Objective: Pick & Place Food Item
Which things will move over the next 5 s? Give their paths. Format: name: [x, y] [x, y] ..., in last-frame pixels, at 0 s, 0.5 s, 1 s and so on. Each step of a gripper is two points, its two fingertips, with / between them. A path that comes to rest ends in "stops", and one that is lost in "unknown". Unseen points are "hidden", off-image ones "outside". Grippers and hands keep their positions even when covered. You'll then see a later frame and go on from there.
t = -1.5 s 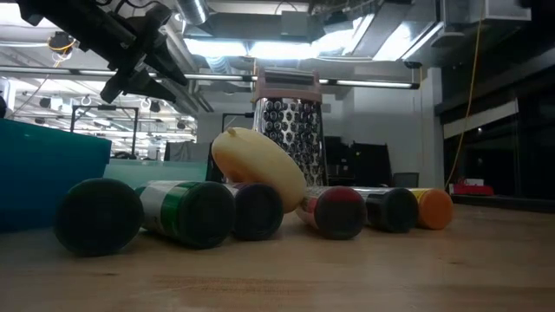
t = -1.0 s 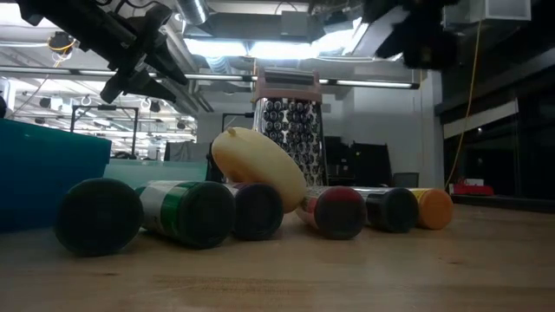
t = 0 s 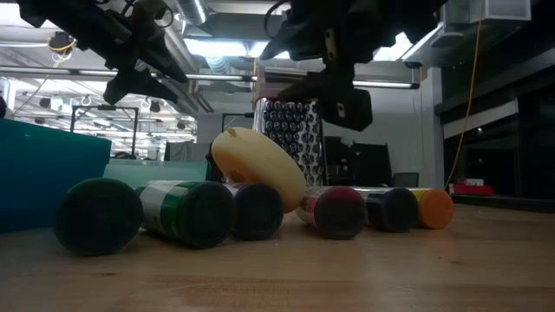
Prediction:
pale yellow toy vegetable: [258, 170] [258, 171] [258, 172] [234, 152] [245, 76] [375, 14] [490, 2] hidden hidden hidden hidden
green spice bottle: [99, 217] [99, 217] [99, 217] [63, 217] [36, 216] stops
green spice bottle: [184, 212] [184, 212] [184, 212] [148, 215] [127, 216] stops
dark purple spice bottle: [250, 211] [250, 211] [250, 211] [215, 211] [202, 211] stops
black spice bottle: [384, 209] [384, 209] [384, 209] [406, 210] [426, 211] stops
orange spice bottle: [424, 208] [424, 208] [424, 208] [443, 208] [459, 209] stops
robot's right gripper: [261, 51]/[274, 91] [255, 59]/[269, 100] [237, 122]/[255, 162] [205, 145]/[206, 146] [228, 64]/[228, 64] outside outside outside outside outside outside

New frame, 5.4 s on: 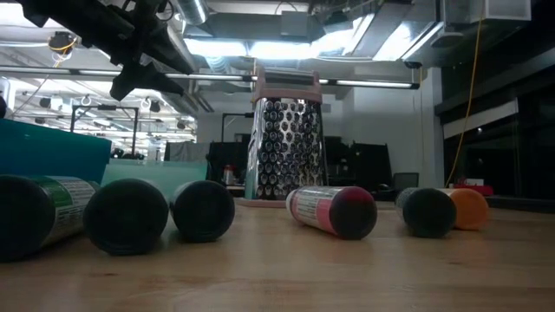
robot's left gripper: [185, 92]/[193, 76] [185, 91]/[194, 76] [187, 95]/[196, 80] [189, 95]/[197, 79] [210, 51]/[214, 33] [208, 3]/outside [174, 41]/[183, 27] [191, 48]/[208, 30] [214, 82]/[237, 59] [148, 39]/[148, 38] [68, 108]/[68, 108]
robot's right gripper: outside outside outside outside outside outside outside outside/[324, 4] outside outside outside

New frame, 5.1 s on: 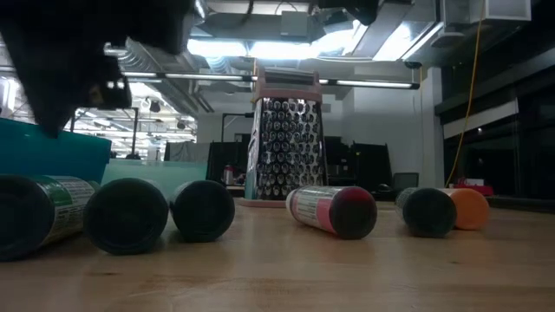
green spice bottle: [36, 216] [36, 216] [36, 216] [36, 216] [36, 216] [36, 216] [36, 216] [36, 215] [45, 202] [89, 148] [133, 94]
green spice bottle: [127, 216] [127, 216] [127, 216] [127, 216] [127, 216] [127, 216] [128, 216] [134, 216] [151, 216] [149, 216] [147, 216]
dark purple spice bottle: [202, 211] [202, 211] [202, 211] [202, 211] [202, 211] [202, 211] [205, 211] [213, 211] [230, 211] stops
blue plastic bin: [43, 176] [16, 176] [5, 176] stops
robot's left gripper: [46, 131]/[46, 131] outside outside [113, 98]/[117, 93] [134, 123]/[179, 107] [88, 148]/[143, 142] [71, 177]/[128, 175] [48, 214]/[108, 218] [87, 223]/[118, 223] [176, 121]/[193, 117] [155, 95]/[161, 94]
robot's right gripper: outside outside outside outside outside outside outside outside outside outside/[322, 5] outside/[318, 18]

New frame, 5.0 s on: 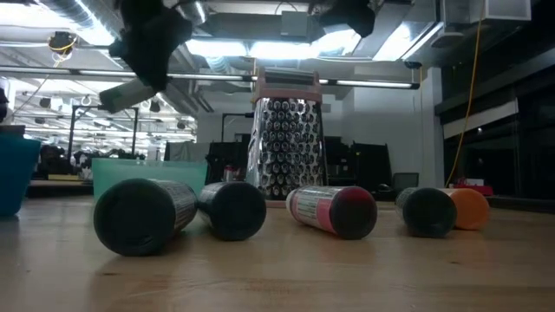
green spice bottle: [133, 94] [138, 120] [151, 142] hidden hidden hidden hidden hidden hidden hidden hidden
robot's left gripper: [155, 95]/[161, 94] [157, 122]/[157, 124] [177, 159]/[176, 162] [185, 162]/[181, 169] [202, 136]/[206, 139] [218, 120]/[234, 114] [211, 112]/[235, 108] [203, 101]/[236, 95] [185, 152]/[237, 146] [148, 167]/[204, 166] [133, 196]/[190, 198]
robot's right gripper: outside/[318, 18] [305, 0]/[313, 23] [304, 3]/[313, 26] [304, 1]/[313, 25] [304, 0]/[313, 24] outside/[312, 21] outside/[316, 21] outside/[318, 19] outside/[323, 21] outside/[323, 19] outside/[324, 17]

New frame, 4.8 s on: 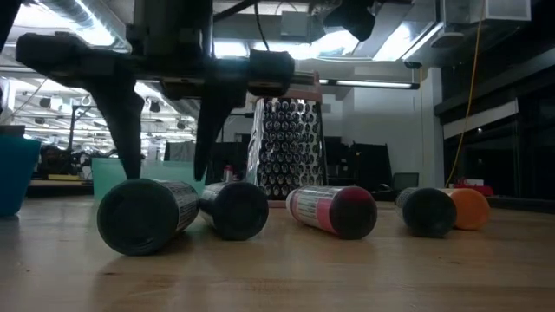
green spice bottle: [148, 216] [144, 217] [130, 219] [134, 130] [137, 42] [149, 76] [161, 115] [170, 143] [178, 158] [182, 148] [186, 139]
dark purple spice bottle: [233, 211] [236, 211] [232, 211] [248, 211] [264, 211] stops
robot's left gripper: [134, 181]/[191, 183] [133, 210]/[185, 213] [149, 221]/[183, 221] [169, 130]/[193, 128] [158, 45]/[170, 43] [167, 73]/[171, 75] [178, 119]/[177, 121] [196, 161]/[195, 163] [187, 163]/[186, 165] [191, 165]/[190, 167] [198, 151]/[198, 151]
robot's right gripper: outside/[324, 17] outside/[325, 18] outside/[326, 19] outside/[325, 19] outside/[320, 23] [315, 18]/[322, 38] [312, 21]/[322, 41] stops

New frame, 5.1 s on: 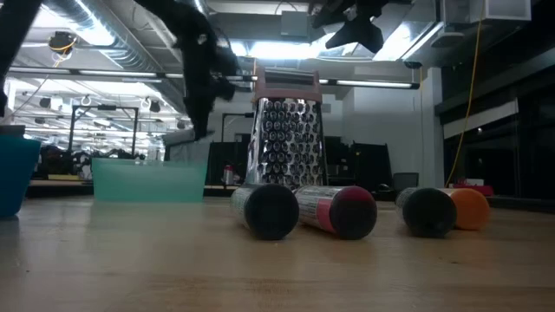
green spice bottle: [186, 137] [170, 142] [160, 146] hidden hidden hidden hidden hidden hidden hidden hidden
robot's left gripper: [203, 139]/[204, 138] [190, 132]/[191, 132] [183, 160]/[183, 161] [181, 179]/[180, 181] [181, 183]/[179, 185] [198, 171]/[195, 177] [229, 130]/[238, 123] [227, 115]/[250, 106] [234, 129]/[269, 117] [255, 205]/[297, 191] [244, 206]/[292, 191]
robot's right gripper: [315, 23]/[324, 43] [315, 25]/[325, 44] [316, 29]/[326, 48] [315, 29]/[326, 48] [315, 29]/[326, 48] [315, 29]/[326, 48] [315, 28]/[325, 47] [316, 24]/[323, 43] [319, 12]/[321, 34] [327, 12]/[326, 34] [330, 14]/[328, 36]

